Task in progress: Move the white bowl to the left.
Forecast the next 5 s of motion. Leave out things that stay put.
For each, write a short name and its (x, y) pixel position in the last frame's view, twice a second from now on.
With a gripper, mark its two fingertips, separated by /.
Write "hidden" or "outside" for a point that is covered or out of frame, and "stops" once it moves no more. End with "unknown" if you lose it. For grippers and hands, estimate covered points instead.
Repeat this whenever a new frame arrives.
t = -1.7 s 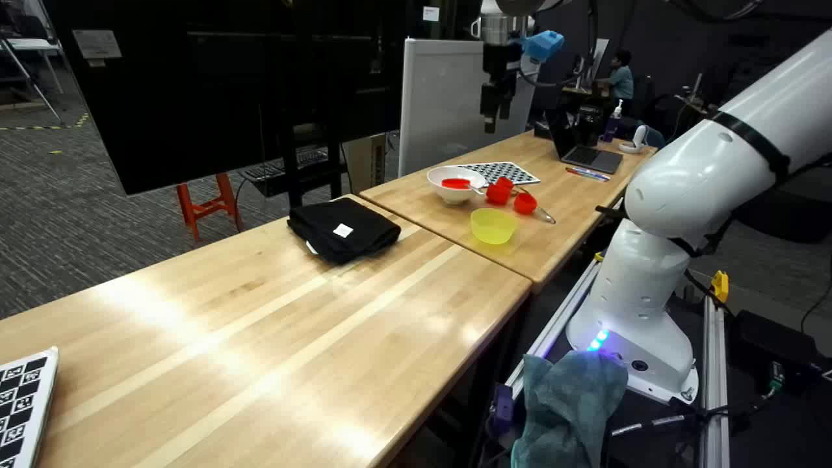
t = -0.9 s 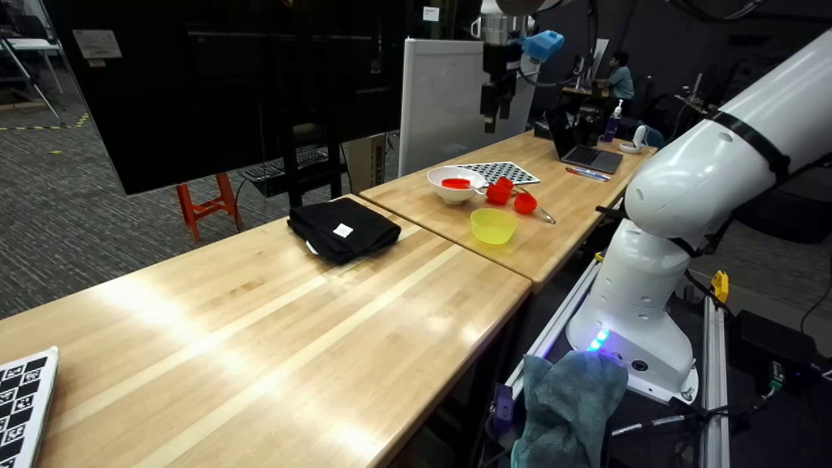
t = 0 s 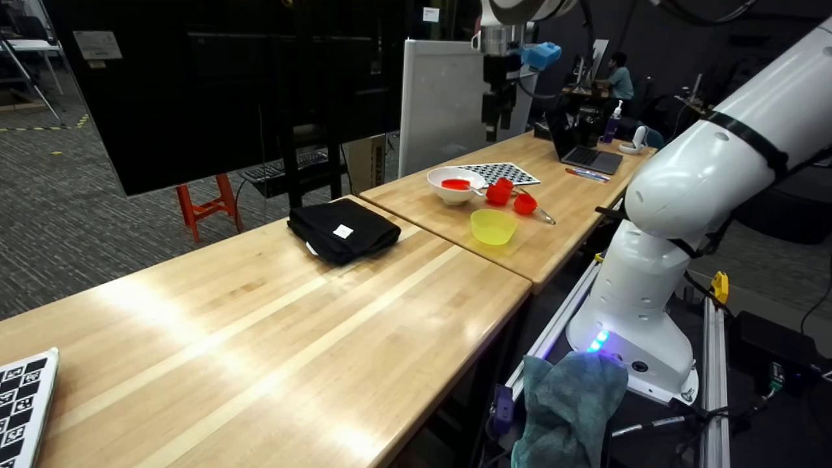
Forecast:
gripper: (505, 129)/(492, 140) (499, 146)/(490, 155) (476, 154)/(468, 159) (463, 162)/(457, 165) (456, 167)/(450, 169) (432, 173)/(421, 177) (435, 180)/(419, 187) (452, 173)/(434, 181) (456, 170)/(438, 180) (455, 175)/(439, 185) (453, 178)/(438, 188)

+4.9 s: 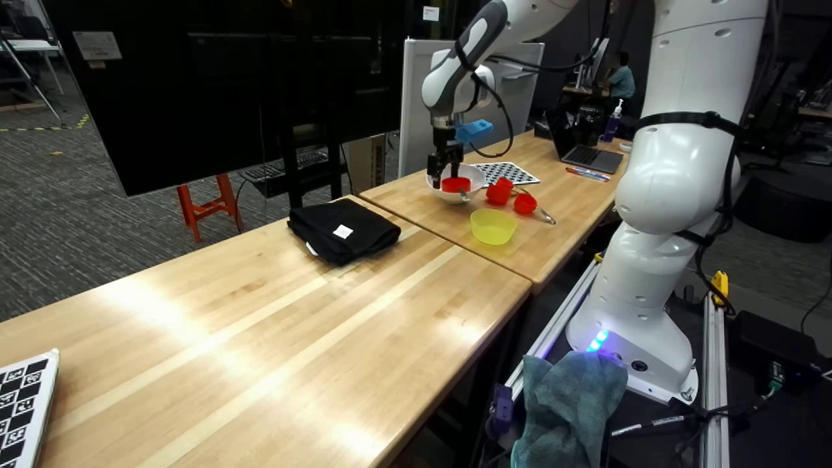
gripper: (454, 178)/(438, 188) (450, 178)/(434, 187) (449, 176)/(433, 185) (444, 178)/(429, 187) (443, 182)/(429, 189) (435, 185)/(430, 187) (431, 179)/(429, 181) (430, 172)/(429, 172) (437, 171)/(436, 171) (442, 166)/(441, 166) (442, 162)/(441, 162)

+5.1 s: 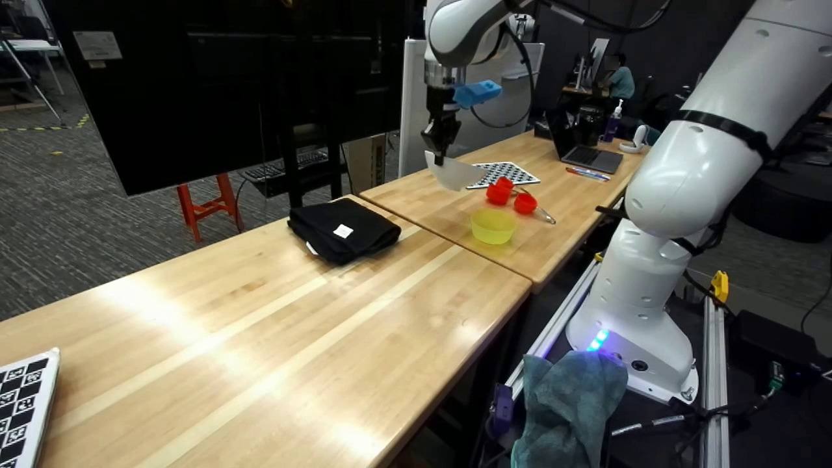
white bowl: (454, 173) (451, 198) (446, 215) (441, 230) (419, 248) (408, 264) (402, 263) (396, 262) stops
red measuring cup: (458, 174) (460, 197) (455, 213) (449, 228) (425, 247) (412, 263) (407, 265) stops
gripper: (440, 164)/(440, 164) (431, 192)/(430, 193) (431, 218)/(430, 219) (421, 228)/(420, 229) (393, 248)/(392, 249) (375, 269)/(374, 271) (379, 270)/(364, 282) (384, 259)/(353, 283) (372, 243)/(339, 268) (374, 219)/(341, 242) (382, 192)/(348, 212)

